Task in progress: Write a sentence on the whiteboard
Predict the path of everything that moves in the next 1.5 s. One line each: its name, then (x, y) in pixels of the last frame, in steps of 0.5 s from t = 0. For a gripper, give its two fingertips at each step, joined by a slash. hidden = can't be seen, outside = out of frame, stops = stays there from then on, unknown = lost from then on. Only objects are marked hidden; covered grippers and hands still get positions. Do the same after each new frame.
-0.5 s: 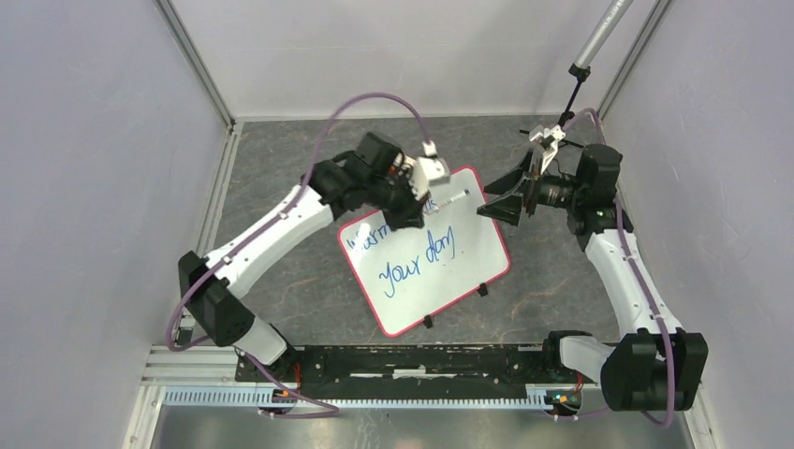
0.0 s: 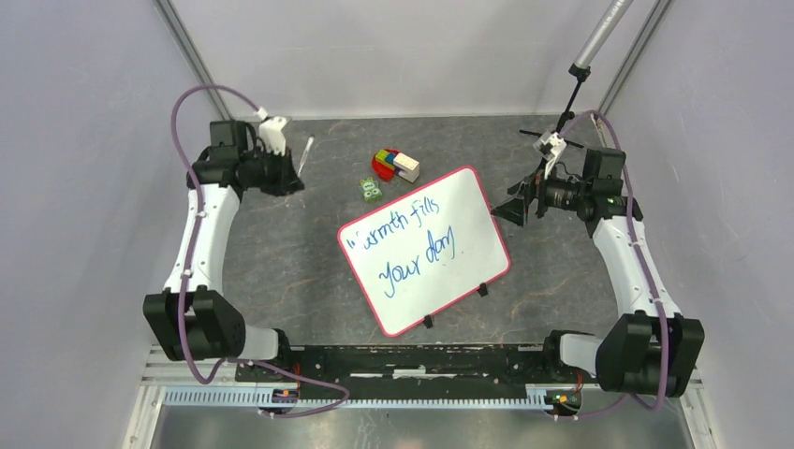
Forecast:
white marker with blue cap: (304, 160) (306, 235) (309, 246) (313, 254)
robot's left gripper: (303, 185)/(304, 185) (301, 255)/(302, 255) (299, 265)/(307, 267) (291, 251)/(315, 258)
robot's right gripper: (492, 209)/(508, 190) (499, 229)/(519, 210) (501, 236)/(521, 217) (508, 235)/(528, 217)

